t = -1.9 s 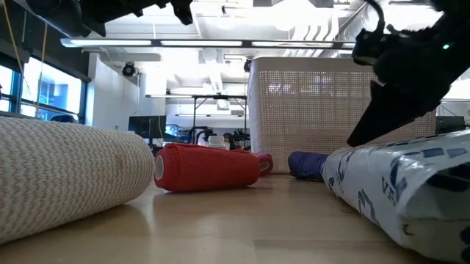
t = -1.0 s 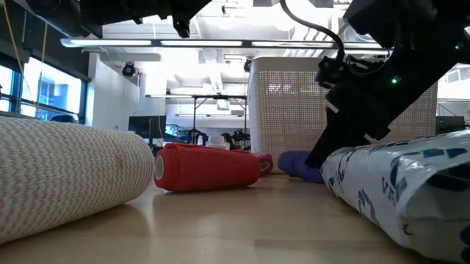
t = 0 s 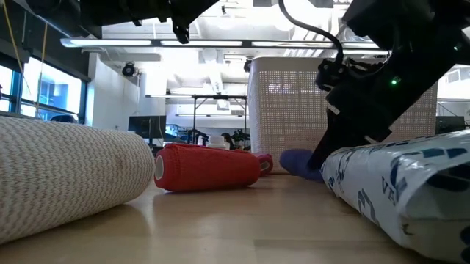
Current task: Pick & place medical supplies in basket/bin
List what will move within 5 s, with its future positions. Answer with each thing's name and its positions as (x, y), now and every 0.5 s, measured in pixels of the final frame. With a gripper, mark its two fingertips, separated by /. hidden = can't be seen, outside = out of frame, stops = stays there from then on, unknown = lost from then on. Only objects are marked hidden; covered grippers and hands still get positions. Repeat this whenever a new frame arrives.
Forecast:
purple bandage roll: (311, 166) (311, 159) (311, 153) (318, 44) (316, 2) (298, 36) hidden hidden hidden hidden hidden
robot's left gripper: outside outside outside outside outside outside (224, 5)/outside outside outside outside (221, 6)/outside
robot's right gripper: (312, 173)/(321, 169) (313, 170)/(323, 166) (310, 146)/(315, 147) (317, 22)/(317, 36) outside (291, 20)/(296, 23) (288, 80)/(293, 81) (292, 88)/(296, 89) (291, 88)/(295, 89) (292, 100)/(296, 100) (293, 109)/(297, 108)

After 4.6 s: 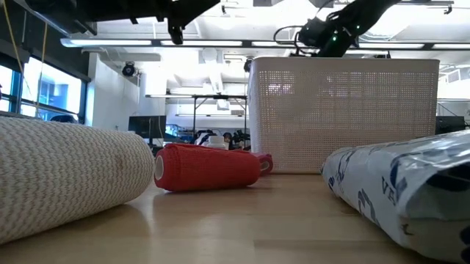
red bandage roll: (206, 168) (206, 168) (206, 168) (206, 168) (206, 168) (206, 168) (211, 143) (216, 118) (221, 92) (270, 32) (289, 51)
robot's left gripper: outside (221, 8)/outside (221, 17)/outside (219, 7)/outside outside outside outside outside (208, 8)/outside (210, 45)/(210, 35) (224, 73)/(231, 67)
robot's right gripper: (292, 104)/(296, 104) (294, 109)/(298, 108) (289, 86)/(294, 86) (298, 14)/(295, 26) (280, 30)/(264, 44) (241, 103)/(221, 107) (232, 178)/(214, 166) (227, 171)/(215, 164) (234, 94)/(228, 94) outside (292, 51)/(295, 52)

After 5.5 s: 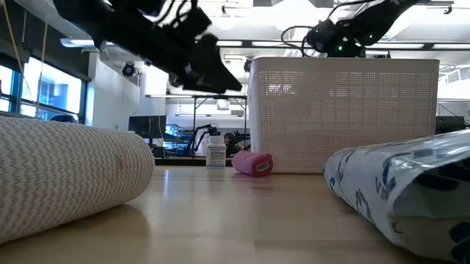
pink bandage roll: (253, 164) (253, 164) (253, 164) (253, 164) (253, 164) (253, 164) (253, 164) (252, 164) (252, 164) (252, 136) (274, 45)
robot's left gripper: (226, 89)/(241, 86) (225, 112)/(241, 110) (223, 113)/(240, 111) (243, 131)/(255, 140) (251, 135)/(234, 166) (258, 123)/(232, 146) (262, 132)/(231, 151) (266, 151)/(241, 163) (262, 164)/(239, 175) (255, 139)/(240, 149) (283, 43)/(273, 59)
robot's right gripper: (296, 107)/(298, 106) (293, 108)/(298, 106) (298, 68)/(303, 68) outside/(325, 7) outside/(334, 8) outside outside outside outside outside outside

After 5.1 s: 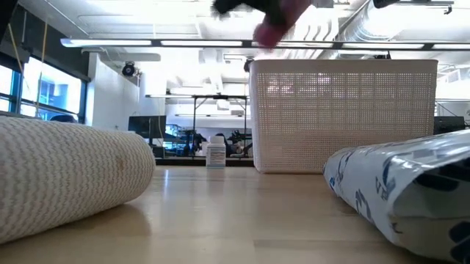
pink bandage roll: (281, 21) (293, 16) hidden hidden hidden hidden hidden hidden hidden hidden hidden
white pill bottle: (216, 153) (216, 153) (216, 153) (216, 153) (216, 153) (216, 153) (216, 153) (223, 153) (226, 153) stops
robot's left gripper: (291, 13)/(285, 28) (295, 8)/(300, 8) (288, 80)/(293, 81) (281, 91)/(291, 93) (259, 85)/(269, 91) (221, 97)/(227, 99) (208, 127)/(210, 131) (211, 132)/(214, 139) (223, 127)/(224, 135) (226, 134)/(228, 141) (226, 143)/(231, 147)

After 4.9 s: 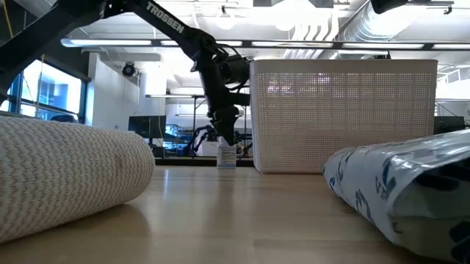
white pill bottle: (227, 153) (227, 153) (199, 142) (234, 38) hidden hidden hidden hidden hidden hidden hidden
white mesh basket: (343, 117) (343, 117) (343, 117) (343, 117) (343, 117) (342, 117) (339, 116) (336, 116) (334, 116) stops
robot's left gripper: (227, 141)/(232, 145) (226, 145)/(230, 148) (205, 136)/(206, 137) (234, 32)/(238, 30) (267, 59)/(272, 57) (276, 81)/(281, 79) (266, 84)/(271, 84) (273, 102)/(278, 102) (271, 113)/(275, 113) (264, 117)/(266, 115) (263, 117)/(265, 116)

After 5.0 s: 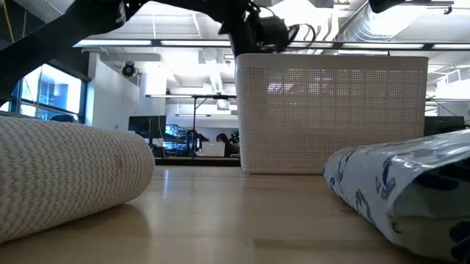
white mesh basket: (331, 114) (325, 114) (321, 113) stops
robot's left gripper: (263, 117)/(265, 116) (255, 113)/(256, 112) (259, 110)/(259, 110) (267, 130)/(268, 130) (261, 116)/(262, 115) (270, 51)/(271, 49) (222, 18)/(221, 12) (193, 16)/(189, 9) (97, 75)/(81, 73) (91, 92)/(76, 93) (74, 106)/(30, 105)

